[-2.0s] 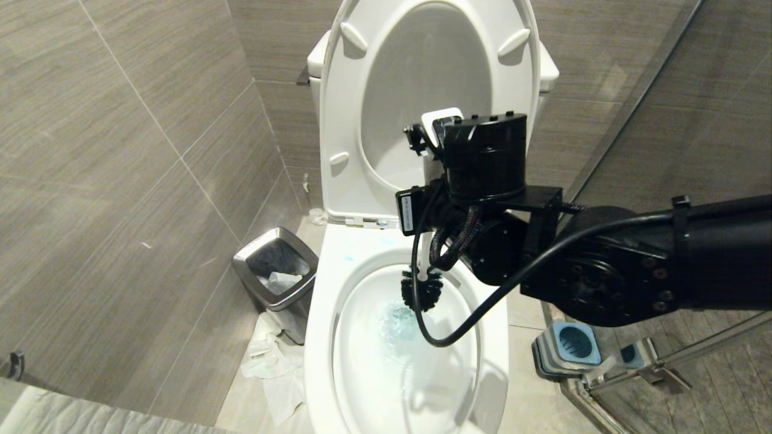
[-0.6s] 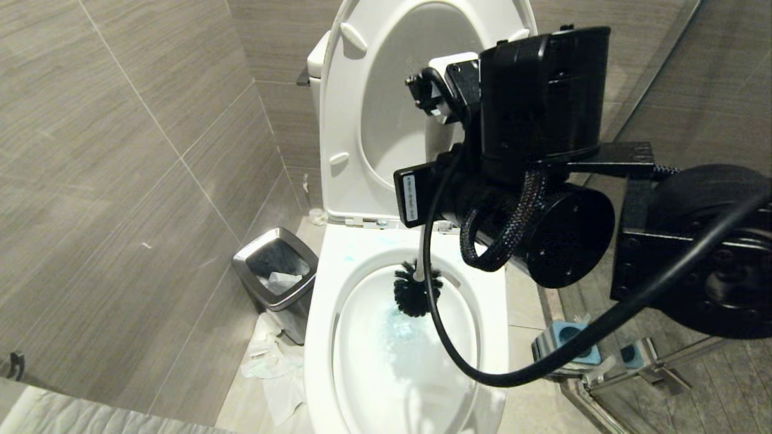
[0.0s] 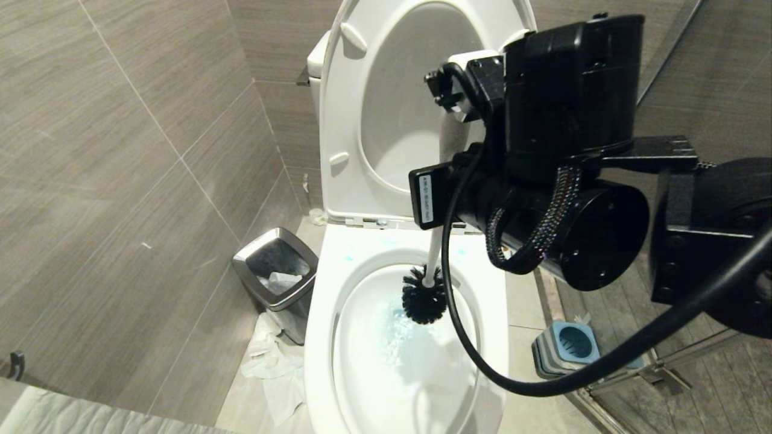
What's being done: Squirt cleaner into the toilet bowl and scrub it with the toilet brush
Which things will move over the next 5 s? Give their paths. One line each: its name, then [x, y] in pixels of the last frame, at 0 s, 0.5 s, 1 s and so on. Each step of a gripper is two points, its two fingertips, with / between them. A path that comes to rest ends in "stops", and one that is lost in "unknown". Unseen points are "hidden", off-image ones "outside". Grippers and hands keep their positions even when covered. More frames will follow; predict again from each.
white toilet brush with black bristles: [440, 213] [513, 188] [579, 171] [605, 207] [626, 244] [614, 276] [599, 288] [594, 293] [596, 295] [597, 294] [596, 301]
robot's right gripper: [427, 175]/[441, 172] [496, 138]/[509, 136] [577, 134]/[589, 134] [632, 158]/[643, 157] [631, 208]/[642, 208] [614, 240]/[624, 239] [597, 248]/[605, 247] [590, 260]/[598, 259] [593, 263]/[601, 262] [595, 260]/[603, 259] [593, 268]/[601, 267]

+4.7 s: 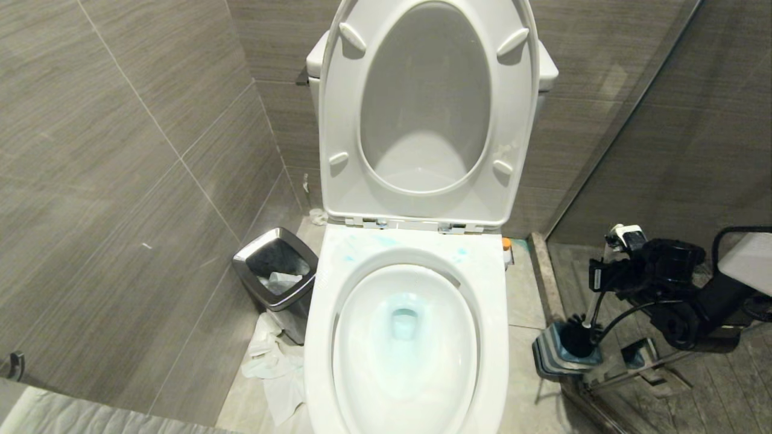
white toilet brush with black bristles: [596, 297] [595, 305] [596, 312] [600, 315] stops
robot's right gripper: [595, 261]/[603, 260] [591, 274]/[599, 273] [592, 285]/[600, 284] [588, 289]/[620, 285] [593, 303]/[637, 297] [613, 324]/[670, 322] [648, 328]/[688, 324] [685, 303]/[686, 303] [716, 372]/[717, 372] [753, 374]/[755, 373] outside

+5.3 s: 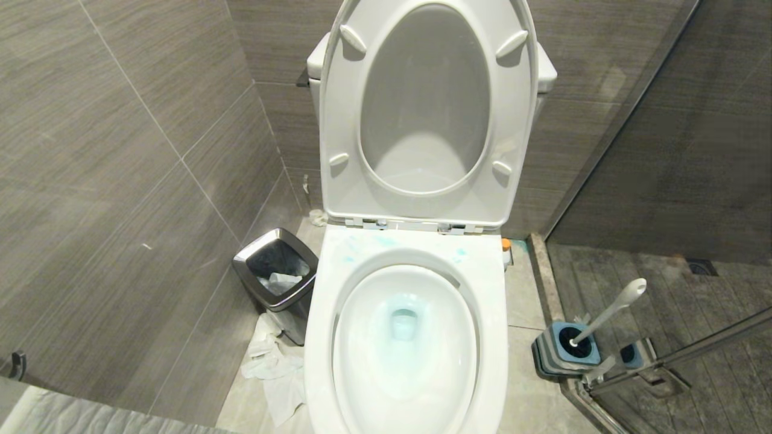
robot's left gripper: outside outside outside outside outside outside outside outside outside outside [66, 102]/[68, 103]

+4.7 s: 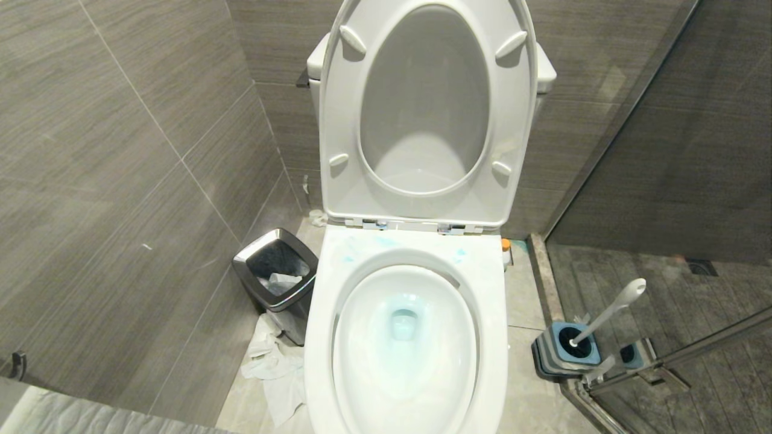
white toilet brush with black bristles: [604, 318] [604, 318] [604, 318] [604, 318] [612, 311] [628, 301] [633, 298] [639, 296] stops
white toilet seat: [429, 101] [429, 101] [429, 101] [429, 101] [434, 93] [441, 81] [444, 76] [448, 71] stops
white toilet lid: [429, 96] [429, 96] [429, 96] [429, 96] [433, 87] [440, 75] [442, 70] [447, 65] stops
chrome flush lever: [303, 77] [303, 77] [303, 77] [303, 77] [292, 53] [272, 11] hidden hidden hidden hidden hidden
robot's left gripper: outside [133, 17]/[135, 17] [222, 42]/[224, 42] [225, 77]/[226, 77] [222, 55]/[223, 55] [224, 29]/[226, 28] [217, 3]/[218, 3] outside outside outside outside

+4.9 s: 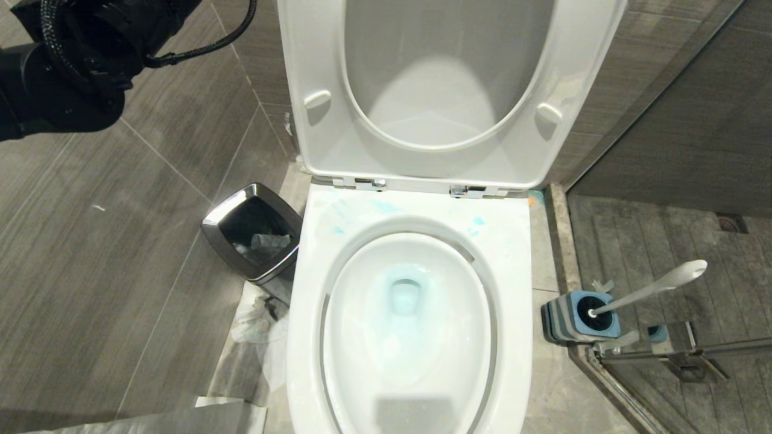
robot's left gripper: outside outside outside outside [308, 24]/[309, 24] [309, 28]/[311, 27] [302, 15]/[304, 14] outside outside outside outside

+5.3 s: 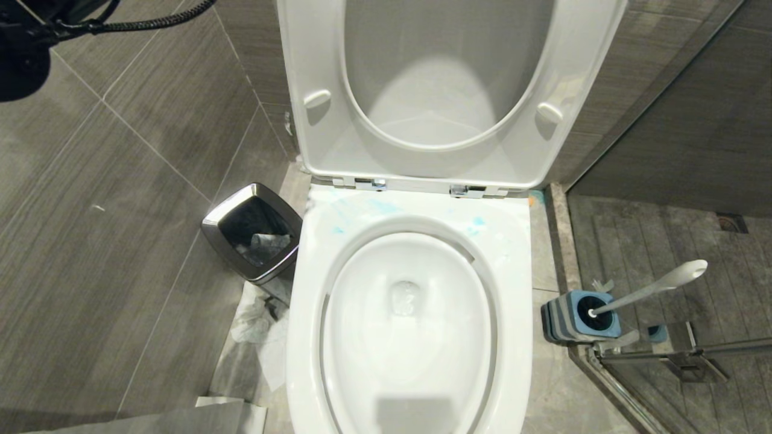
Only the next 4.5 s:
white toilet brush with black bristles: [641, 295] [641, 295] [641, 295] [641, 295] [641, 295] [640, 296] [639, 296] [637, 297] [620, 306] [609, 312]
white toilet seat: [449, 70] [449, 70] [449, 70] [455, 69] [462, 67] [471, 72] [480, 80] [486, 92] [454, 169] [435, 215]
white toilet lid: [448, 64] [448, 64] [448, 64] [453, 63] [459, 61] [465, 62] [471, 64] [475, 68] [452, 89] [438, 104]
robot's left gripper: outside outside outside outside outside outside [177, 53]/[177, 52] [181, 101]/[182, 101] [176, 107]/[177, 106] [173, 108]/[174, 108]

